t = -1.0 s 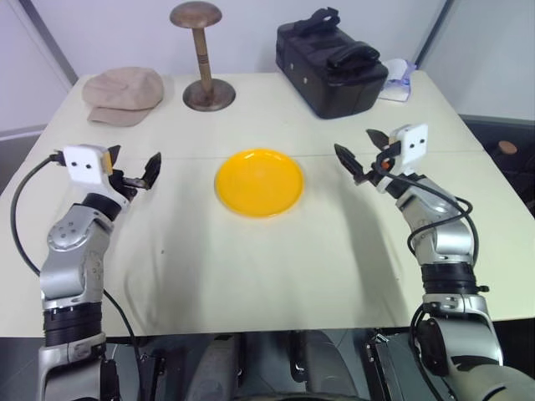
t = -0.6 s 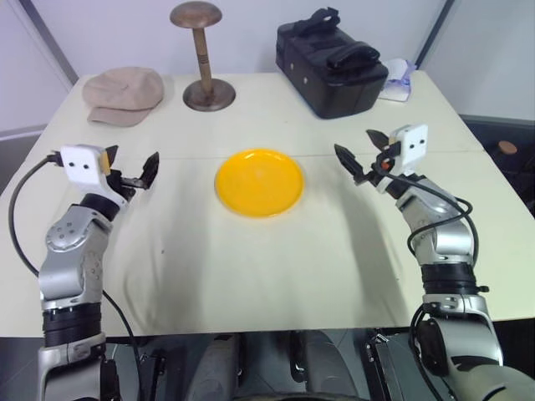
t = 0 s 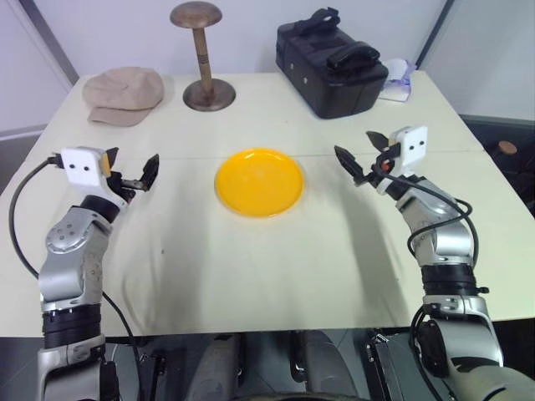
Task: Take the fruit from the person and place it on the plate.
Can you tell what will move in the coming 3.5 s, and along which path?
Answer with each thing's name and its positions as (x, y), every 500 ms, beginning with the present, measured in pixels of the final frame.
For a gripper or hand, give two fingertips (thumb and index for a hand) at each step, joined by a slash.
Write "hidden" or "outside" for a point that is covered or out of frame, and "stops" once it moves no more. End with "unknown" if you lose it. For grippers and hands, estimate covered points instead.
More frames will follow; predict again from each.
yellow banana: hidden hidden (504, 84) (337, 90) (335, 100) (337, 98) (329, 101) (262, 149)
left gripper: (118, 147)/(158, 154) (119, 147)/(159, 154) (120, 149)/(159, 155) (131, 146)/(167, 157) (182, 135)/(205, 162) (202, 132)/(225, 159) (199, 136)/(223, 163) (187, 148)/(212, 175)
right gripper: (334, 145)/(366, 131) (335, 146)/(367, 132) (335, 147)/(367, 134) (336, 148)/(368, 134) (333, 144)/(365, 130) (307, 126)/(338, 113) (298, 125)/(322, 117) (250, 181)/(263, 164)
human hand: outside outside (529, 70)/(518, 52) (359, 62)/(349, 49) (356, 74)/(347, 63) (359, 72)/(349, 61) (359, 71)/(344, 62) (449, 148)/(439, 142)

